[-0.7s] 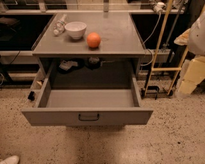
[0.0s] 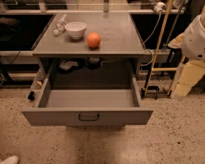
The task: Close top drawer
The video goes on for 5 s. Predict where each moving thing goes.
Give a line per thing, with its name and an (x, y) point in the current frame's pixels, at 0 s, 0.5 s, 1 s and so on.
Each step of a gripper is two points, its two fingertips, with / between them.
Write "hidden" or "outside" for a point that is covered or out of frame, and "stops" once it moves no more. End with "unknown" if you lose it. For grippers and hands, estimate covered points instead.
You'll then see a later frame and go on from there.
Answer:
robot gripper with yellow fingers: (168, 45)/(175, 98) (154, 59)/(163, 105) (139, 74)/(152, 111) (129, 83)/(143, 116) (130, 89)/(148, 127) (134, 101)/(155, 151) (144, 119)/(159, 163) (154, 127)/(159, 163) (160, 117)/(152, 163) (155, 111)/(151, 159) (146, 117)/(145, 163)

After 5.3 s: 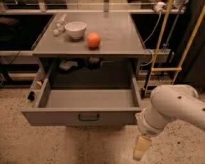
gray drawer with black handle: (88, 93) (88, 90) (89, 86) (89, 84) (89, 83) (89, 82) (89, 79) (90, 77) (90, 75) (90, 73) (90, 72)
robot gripper with yellow fingers: (135, 115)/(136, 159) (133, 109)/(131, 148) (130, 101)/(125, 136) (127, 97)/(120, 131) (126, 94)/(118, 126) (125, 90)/(117, 121) (124, 85)/(116, 116) (121, 81)/(114, 109) (121, 77)/(114, 103) (119, 72)/(111, 95) (117, 69)/(108, 89)

